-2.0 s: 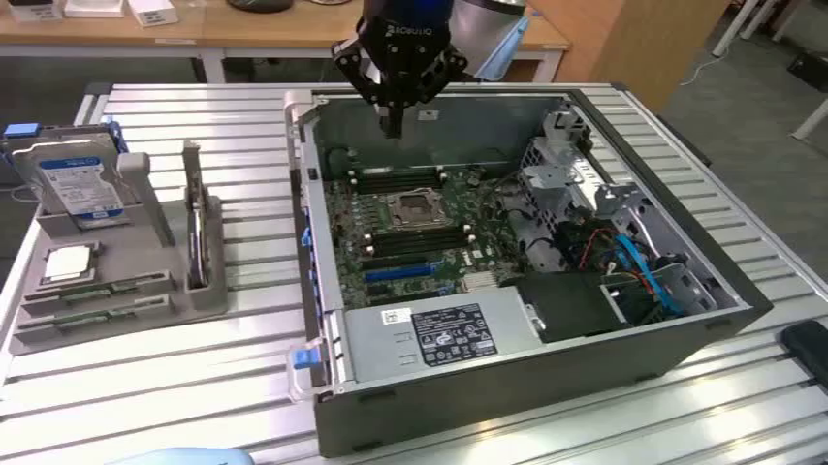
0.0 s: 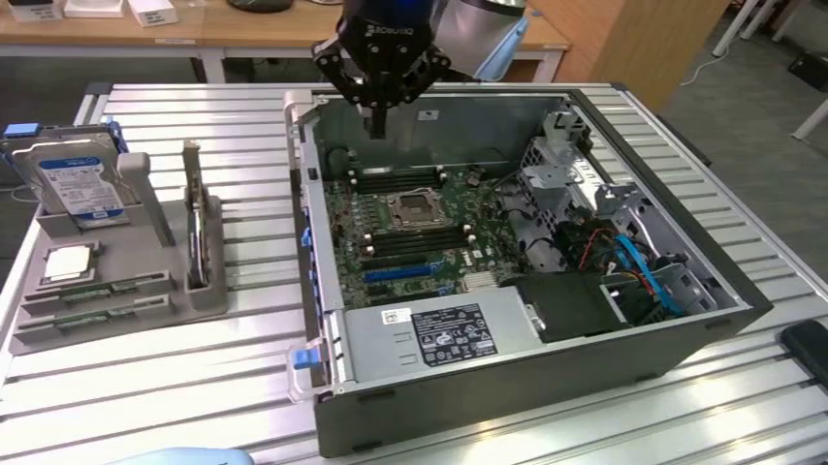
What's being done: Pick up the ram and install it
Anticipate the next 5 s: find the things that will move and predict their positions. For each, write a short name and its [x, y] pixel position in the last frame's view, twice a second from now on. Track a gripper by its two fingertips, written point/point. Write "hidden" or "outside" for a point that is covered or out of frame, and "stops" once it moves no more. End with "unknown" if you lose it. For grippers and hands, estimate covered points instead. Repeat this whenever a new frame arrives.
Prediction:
gripper: [369, 134]/[369, 134] [348, 135]/[348, 135] [326, 136]/[326, 136] [304, 137]/[304, 137] [283, 139]/[282, 139] [261, 140]/[261, 140] [238, 142]/[238, 142] [214, 143]/[214, 143] [191, 145]/[191, 145] [167, 147]/[167, 147] [143, 149]/[143, 149]

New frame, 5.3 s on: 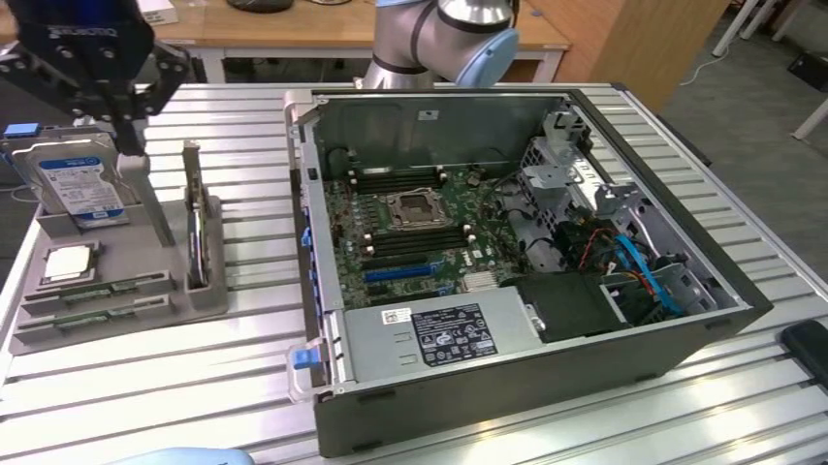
gripper: [129, 150]/[129, 150] [105, 151]/[105, 151] [80, 153]/[80, 153] [56, 155]/[56, 155] [36, 156]/[36, 156] [30, 156]/[30, 156] [30, 156]/[30, 156] [31, 157]/[30, 157] [33, 161]/[33, 161] [38, 168]/[38, 168] [43, 175]/[43, 175]

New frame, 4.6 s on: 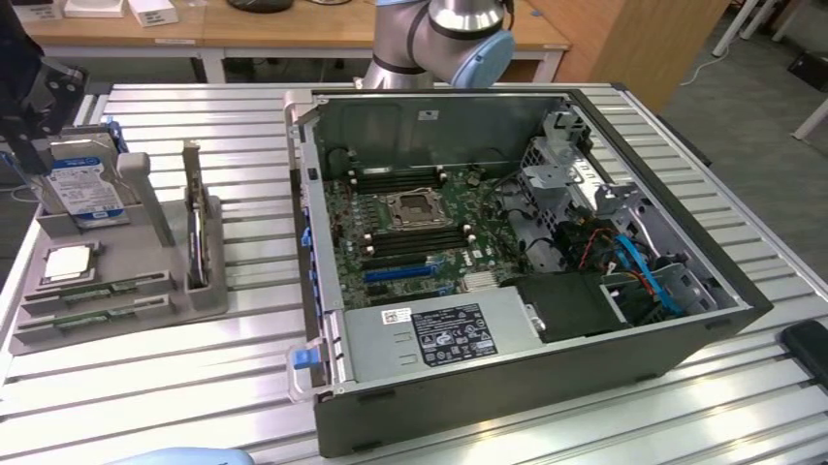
gripper: [39, 169]/[39, 169] [44, 176]/[44, 176] [49, 184]/[49, 184] [54, 191]/[53, 191] [58, 198]/[58, 198] [63, 204]/[63, 204] [67, 211]/[67, 211] [71, 216]/[71, 216] [71, 216]/[71, 216] [75, 216]/[67, 217] [79, 216]/[63, 218]

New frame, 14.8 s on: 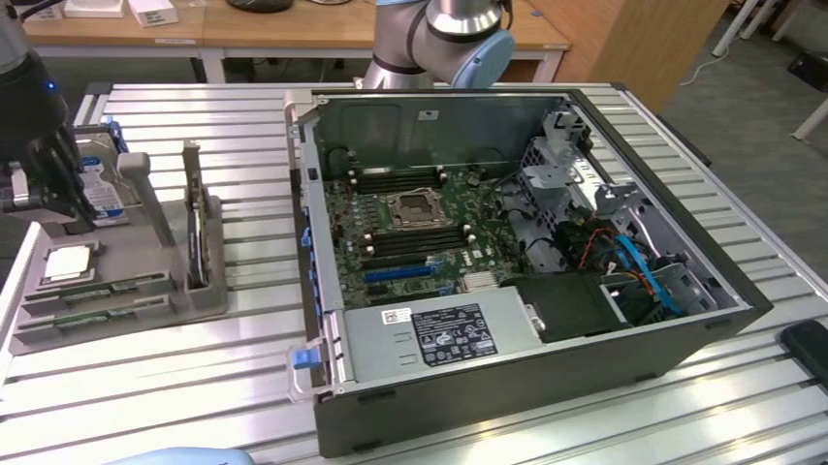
gripper: [81, 221]/[80, 231] [82, 229]/[81, 238] [80, 236]/[79, 246] [77, 246]/[75, 257] [74, 258]/[72, 268] [74, 266]/[72, 277] [77, 273]/[75, 284] [79, 280]/[78, 290] [82, 287]/[81, 297] [84, 293]/[84, 304] [85, 299]/[84, 309]

